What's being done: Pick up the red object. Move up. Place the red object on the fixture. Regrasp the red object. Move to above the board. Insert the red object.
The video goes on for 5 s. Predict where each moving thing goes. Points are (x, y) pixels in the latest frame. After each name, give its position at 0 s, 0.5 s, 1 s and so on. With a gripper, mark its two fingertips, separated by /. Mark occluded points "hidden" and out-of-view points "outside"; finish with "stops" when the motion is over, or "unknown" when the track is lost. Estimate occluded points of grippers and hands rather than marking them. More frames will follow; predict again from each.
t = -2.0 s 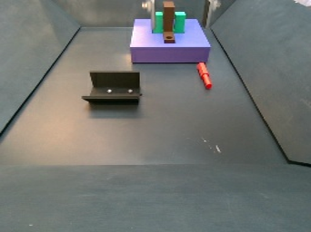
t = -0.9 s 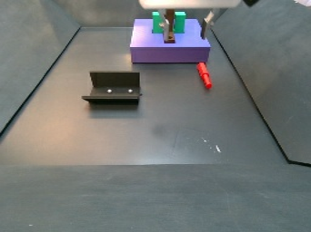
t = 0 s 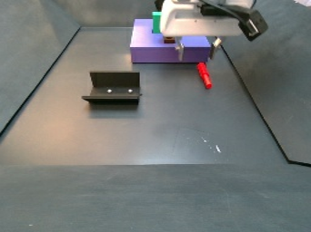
red cylindrical peg: (205, 75) (205, 75) (205, 75) (206, 75) (207, 74) (208, 74) (209, 75) (202, 70) (194, 64) (176, 62) (152, 62)
gripper: (180, 59)/(209, 58) (185, 67)/(212, 67) (186, 69)/(213, 68) (194, 69)/(206, 69) (195, 68)/(207, 68) (195, 69)/(208, 69) (197, 69)/(209, 69) (199, 54)/(212, 53) (188, 57)/(201, 58) (166, 55)/(179, 57) (143, 54)/(156, 58)

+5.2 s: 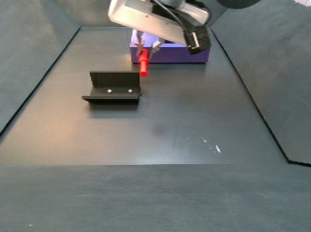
red cylindrical peg: (144, 62) (127, 61) (112, 60) (106, 57) (101, 54) (107, 50) (106, 47) (105, 43) (108, 57) (110, 72) (112, 73)
gripper: (135, 54)/(149, 58) (114, 48)/(129, 54) (103, 49)/(119, 54) (93, 46)/(110, 52) (92, 43)/(108, 49) (100, 42)/(117, 45) (104, 37)/(120, 38) (99, 31)/(115, 33) (93, 40)/(110, 40) (101, 55)/(117, 55) (105, 63)/(120, 63)

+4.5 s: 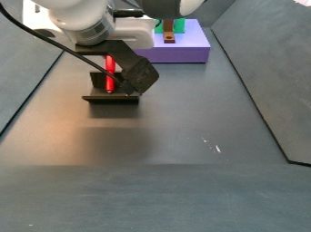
gripper: (101, 55)/(117, 55) (105, 63)/(120, 63) (95, 63)/(129, 63) (93, 63)/(128, 63) (80, 56)/(117, 56) (80, 58)/(119, 60) (93, 62)/(132, 60) (97, 50)/(136, 48) (96, 49)/(134, 49) (91, 51)/(128, 49) (91, 62)/(126, 62)

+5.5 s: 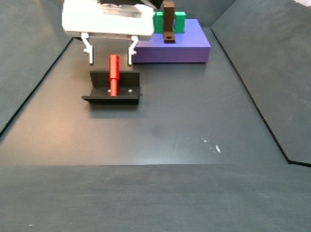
red cylindrical peg: (114, 75) (114, 75) (114, 75) (114, 75) (114, 75) (114, 75) (114, 75) (114, 75) (114, 75) (110, 64) (101, 24)
gripper: (92, 64)/(127, 65) (92, 63)/(128, 65) (95, 65)/(129, 67) (96, 64)/(130, 67) (95, 65)/(129, 67) (95, 66)/(130, 68) (106, 67)/(121, 68) (104, 66)/(119, 67) (105, 66)/(120, 67) (100, 61)/(116, 62) outside

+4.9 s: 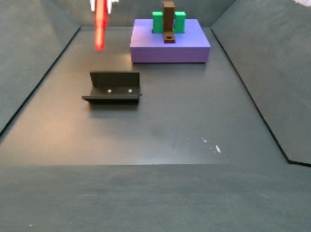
red cylindrical peg: (101, 24) hidden hidden hidden hidden hidden (167, 1) (168, 9) (169, 16) (169, 23) (169, 28)
gripper: (89, 4)/(109, 7) outside outside outside outside outside outside outside (161, 5)/(174, 6) (163, 14)/(176, 14) (160, 23)/(173, 22)

